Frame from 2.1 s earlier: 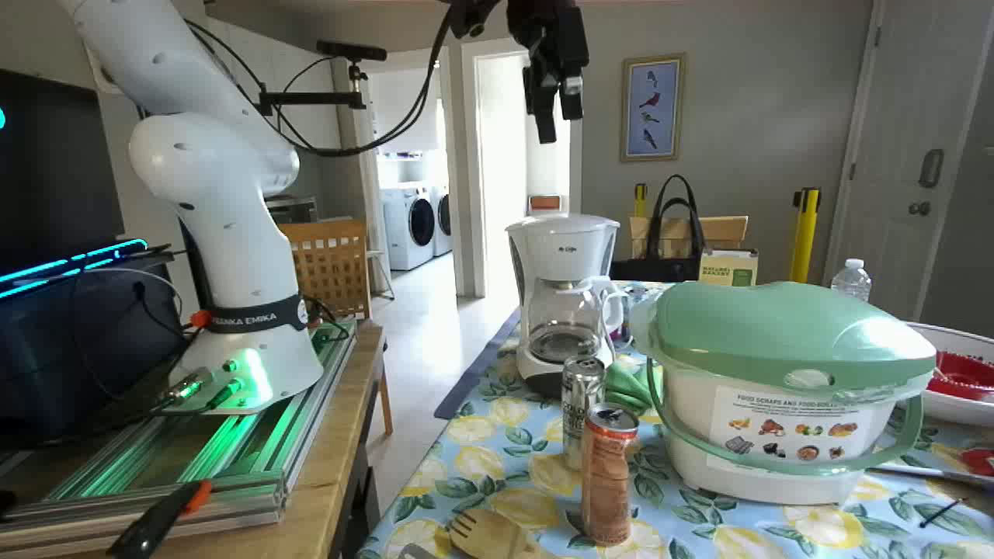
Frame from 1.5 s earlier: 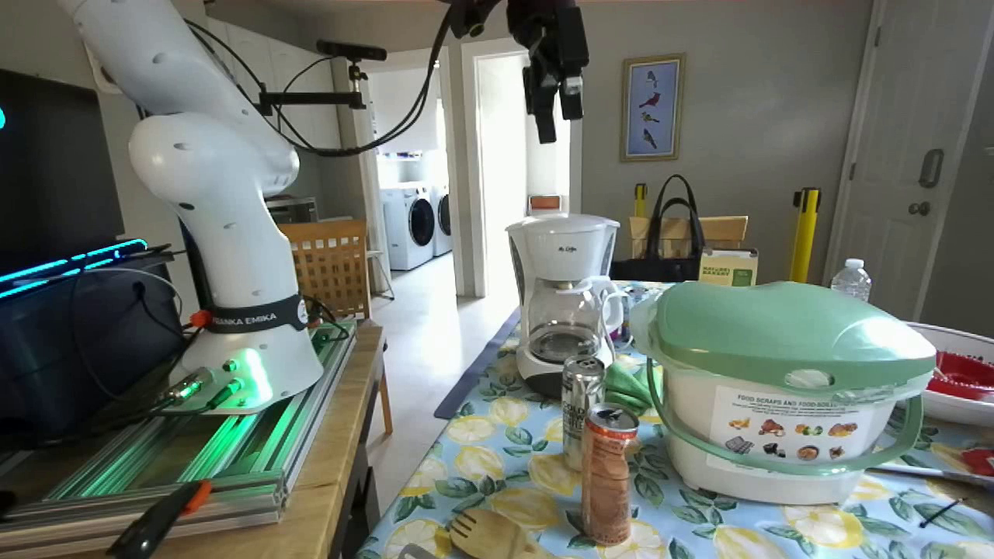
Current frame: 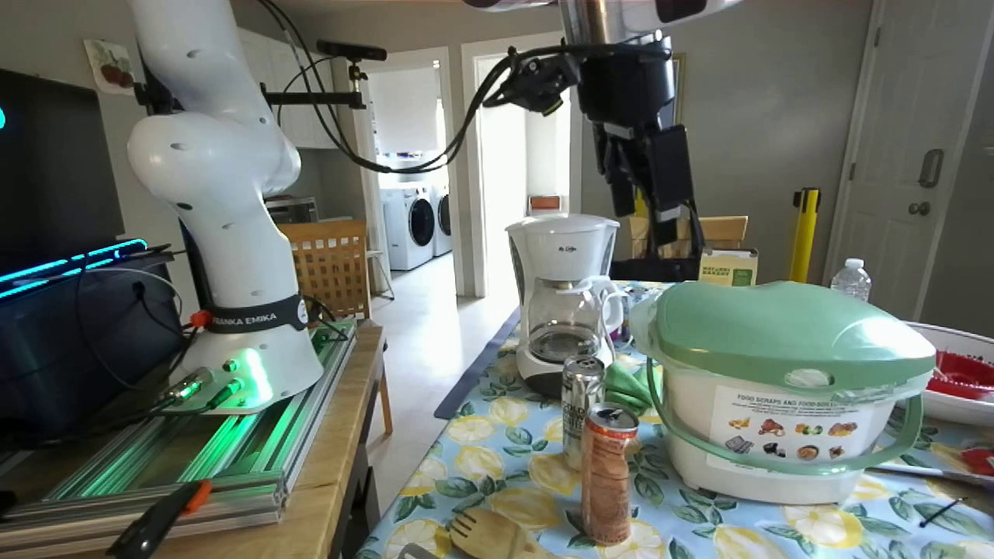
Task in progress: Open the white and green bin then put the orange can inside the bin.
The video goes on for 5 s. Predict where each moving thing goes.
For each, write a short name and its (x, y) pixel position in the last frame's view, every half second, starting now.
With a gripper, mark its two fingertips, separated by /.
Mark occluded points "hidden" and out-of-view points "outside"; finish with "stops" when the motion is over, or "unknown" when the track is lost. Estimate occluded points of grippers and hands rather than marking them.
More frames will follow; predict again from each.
gripper: (662, 243)/(626, 217) (685, 287)/(645, 250) (707, 322)/(666, 273) (710, 323)/(669, 274) (715, 348)/(671, 292) (731, 376)/(684, 317) (744, 386)/(699, 326) (754, 394)/(714, 329) (766, 385)/(730, 319) (757, 384)/(726, 317) (759, 373)/(730, 306)

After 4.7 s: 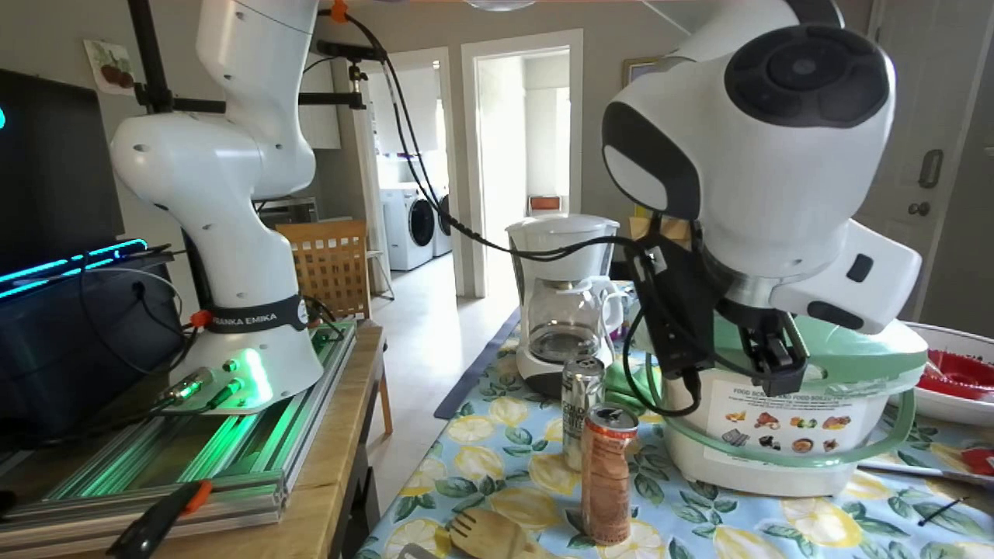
white bin with green lid: (778, 384) (776, 382) (775, 382) (775, 381) (775, 377) (774, 374) (775, 363) (776, 350) (775, 339) (771, 329) (767, 318)
gripper: (755, 382)/(725, 315) (765, 366)/(735, 299) (751, 380)/(723, 313) (739, 391)/(714, 323) (749, 378)/(726, 311) (757, 372)/(733, 304) (777, 332)/(744, 268) (782, 278)/(740, 224) (767, 238)/(718, 197) (762, 215)/(709, 185) (758, 206)/(706, 180)

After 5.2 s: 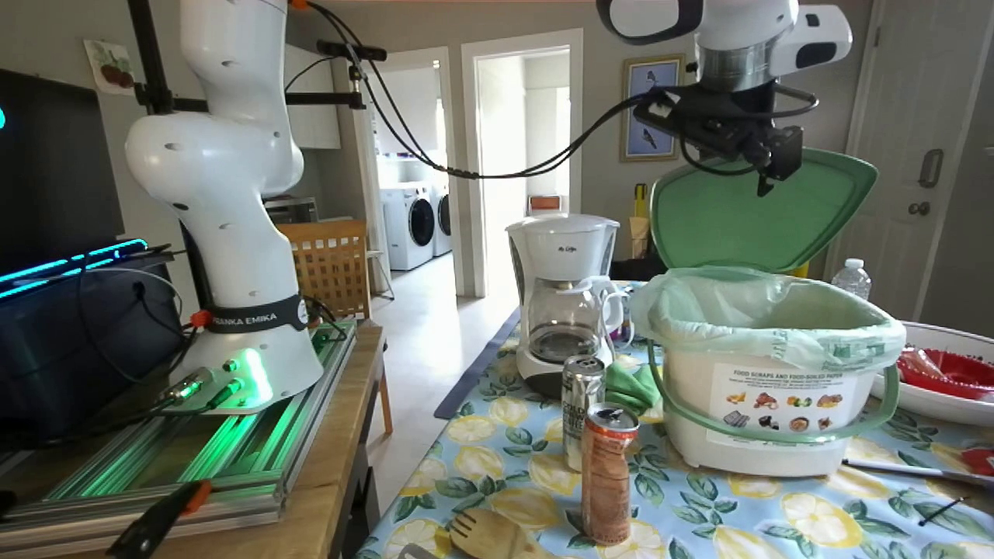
gripper: (761, 195)/(708, 171) (766, 172)/(711, 151) (761, 166)/(706, 146) (758, 154)/(703, 136) (767, 136)/(709, 122) (774, 116)/(710, 115) (710, 161)/(657, 160) (619, 255)/(591, 227) (600, 329)/(575, 290) (607, 377)/(575, 331) (627, 421)/(585, 374)

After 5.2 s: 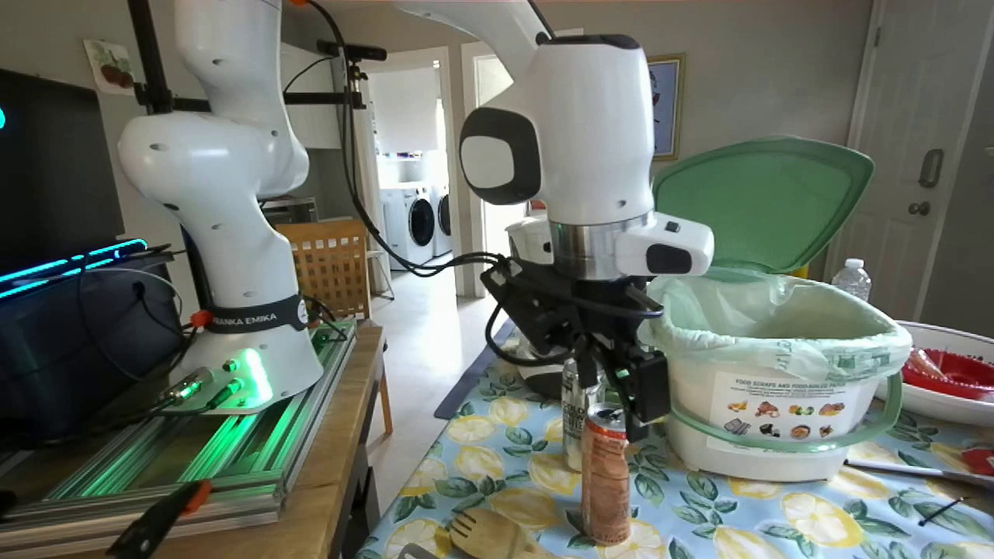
orange can: (607, 475) (611, 475) (620, 474) (660, 409) (705, 318) (719, 302) (715, 336) (710, 370) stops
gripper: (633, 436)/(588, 388) (632, 457)/(594, 419) (638, 453)/(604, 422) (679, 384)/(636, 364) (723, 267)/(671, 266) (760, 187)/(705, 198) (758, 195)/(708, 203) (758, 216)/(687, 218) (741, 249)/(675, 247) (670, 257)/(627, 250) (608, 214)/(582, 207)

